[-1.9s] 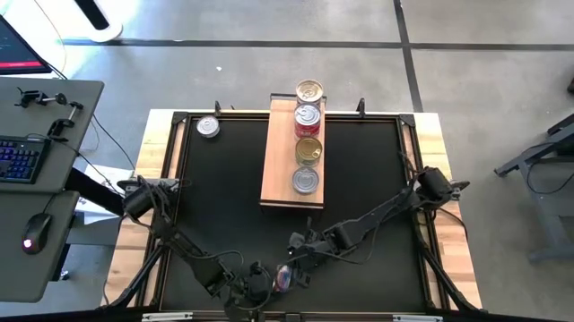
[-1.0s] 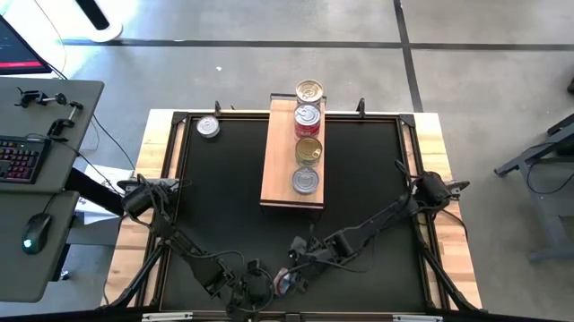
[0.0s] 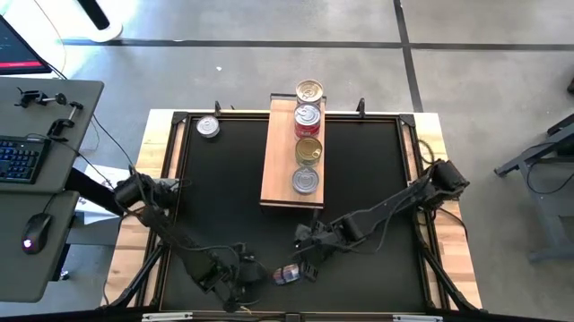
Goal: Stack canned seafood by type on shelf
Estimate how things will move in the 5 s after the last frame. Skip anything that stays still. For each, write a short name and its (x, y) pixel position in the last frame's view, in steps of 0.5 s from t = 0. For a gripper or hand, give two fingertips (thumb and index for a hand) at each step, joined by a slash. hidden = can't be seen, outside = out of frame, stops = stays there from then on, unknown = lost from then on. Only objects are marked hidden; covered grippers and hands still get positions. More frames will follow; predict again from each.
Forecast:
purple-labelled can: (286, 275) (287, 275) (286, 275) (284, 274) (280, 261) (276, 205) (294, 141) (312, 78) (315, 65) stops
left gripper: (265, 286)/(268, 269) (235, 290)/(238, 279) (233, 284)/(235, 277) (236, 275)/(238, 270) (231, 254)/(232, 250) (241, 228)/(242, 225) (253, 215)/(254, 212) (266, 202)/(266, 199) (261, 193)/(261, 190) stops
right gripper: (283, 267)/(290, 283) (283, 267)/(291, 283) (280, 268)/(291, 282) (277, 268)/(291, 281) (272, 258)/(287, 264) (268, 211)/(284, 197) (287, 148)/(301, 133) (306, 86)/(318, 70) (310, 73)/(321, 56) stops

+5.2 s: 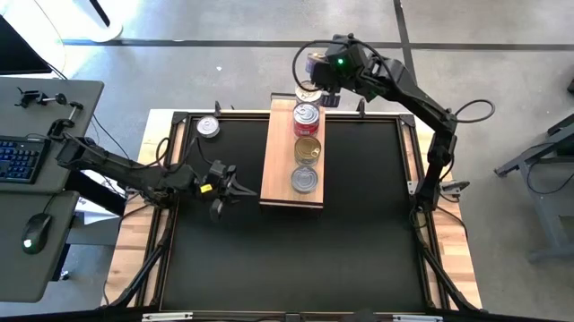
purple-labelled can: (317, 64) (307, 76) hidden hidden hidden hidden hidden hidden hidden (309, 86) hidden
left gripper: (257, 195)/(257, 193) (257, 196)/(257, 194) (257, 196)/(257, 194) (257, 196)/(257, 194) (258, 196)/(258, 194) (258, 196)/(258, 194) (258, 197)/(258, 195) (257, 199)/(258, 197) (255, 205)/(256, 204) (253, 197)/(254, 195) (257, 175)/(257, 173)
right gripper: (311, 72)/(323, 56) (298, 84)/(314, 69) (299, 86)/(316, 71) (299, 87)/(317, 72) (299, 87)/(317, 72) (299, 88)/(317, 73) (299, 90)/(317, 75) (297, 93)/(318, 77) (294, 96)/(318, 78) (281, 99)/(308, 76) (271, 109)/(294, 79)
human hand: outside (332, 320)/(343, 313) (331, 320)/(345, 302) (334, 320)/(349, 305) (336, 320)/(352, 310) (334, 320)/(348, 306) (334, 320)/(347, 309) (335, 320)/(346, 313) outside outside outside

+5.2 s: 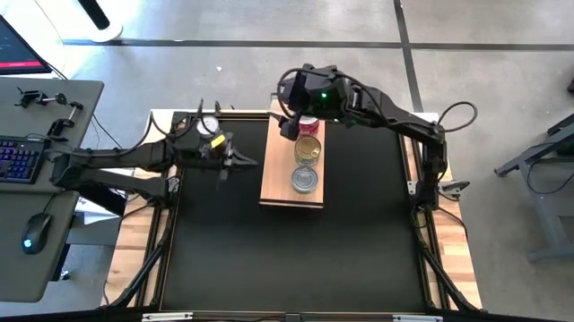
short silver can: (208, 127) hidden hidden (208, 127) hidden hidden hidden (223, 233) (243, 256) (259, 269) (271, 267)
left gripper: (258, 165)/(258, 163) (247, 141)/(248, 138) (221, 139)/(222, 124) (214, 139)/(215, 120) (210, 138)/(211, 118) (212, 158)/(215, 138) (216, 192)/(223, 173) (218, 242)/(231, 224) (238, 266)/(250, 247) (255, 280)/(266, 259) (268, 278)/(276, 257)
right gripper: (268, 114)/(288, 81) (265, 118)/(286, 86) (296, 113)/(336, 89) (309, 133)/(343, 108) (325, 149)/(359, 129) (332, 156)/(367, 136) (329, 159)/(366, 133) (315, 175)/(366, 133) (307, 212)/(349, 177) (302, 239)/(335, 207) (299, 253)/(328, 217)

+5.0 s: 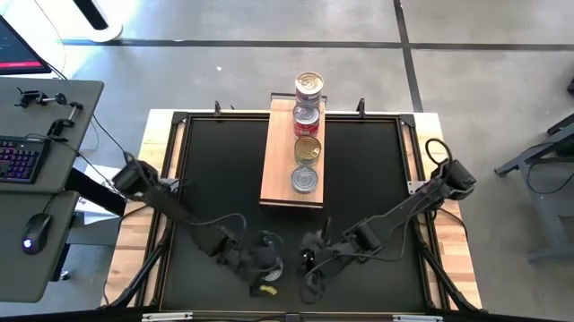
short silver can: (271, 267) (271, 267) (270, 267) (270, 267) (267, 268) (259, 271) (258, 273) (253, 276) (251, 276) (245, 262) (272, 211)
left gripper: (268, 278)/(276, 257) (268, 278)/(275, 256) (268, 278)/(274, 256) (267, 278)/(274, 256) (265, 279)/(271, 258) (256, 281)/(258, 260) (218, 280)/(223, 266) (223, 277)/(224, 272) (228, 273)/(228, 269) (226, 264)/(226, 261) (223, 252)/(223, 249)
right gripper: (299, 253)/(328, 217) (290, 252)/(315, 238) (281, 251)/(301, 258) (273, 250)/(288, 278) (263, 258)/(273, 280) (254, 263)/(264, 280) (252, 265)/(263, 280) (246, 268)/(259, 283) (245, 269)/(257, 283) (240, 264)/(252, 260) (264, 216)/(281, 205)

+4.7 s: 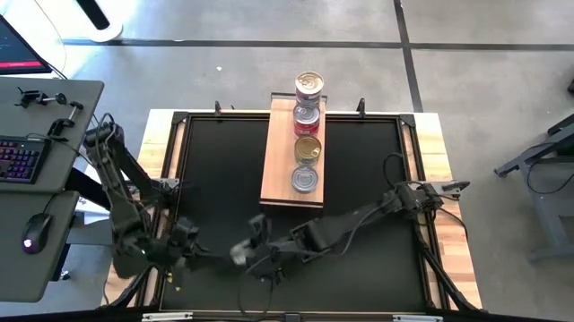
short silver can: (242, 253) (292, 182) (299, 172) (301, 169) (302, 172) (303, 176) stops
left gripper: (224, 259)/(224, 256) (222, 248)/(222, 244) (224, 243)/(224, 241) (224, 243)/(224, 241) (224, 244)/(224, 241) (224, 246)/(224, 243) (227, 238)/(227, 234) (253, 215)/(253, 212) (257, 202)/(257, 200) (238, 193)/(238, 190) (224, 195)/(224, 192)
right gripper: (237, 261)/(248, 244) (282, 185)/(303, 179) (288, 175)/(311, 169) (289, 172)/(312, 168) (289, 173)/(314, 170) (288, 174)/(319, 174) (288, 180)/(322, 167) (318, 205)/(346, 182) (345, 211)/(368, 181) (350, 208)/(366, 180) (345, 208)/(354, 184)

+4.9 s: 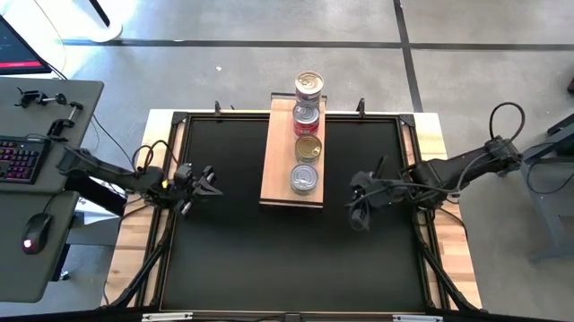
left gripper: (223, 195)/(223, 192) (224, 194)/(224, 192) (224, 194)/(224, 192) (224, 194)/(224, 192) (224, 194)/(224, 192) (224, 194)/(224, 192) (215, 187)/(215, 184) (219, 187)/(219, 184) (223, 186)/(223, 184) stops
right gripper: (345, 206)/(355, 181) (345, 217)/(350, 197) (351, 205)/(353, 200) (356, 206)/(356, 204) (354, 194)/(354, 192) (356, 192)/(356, 191) (361, 187)/(361, 185) stops

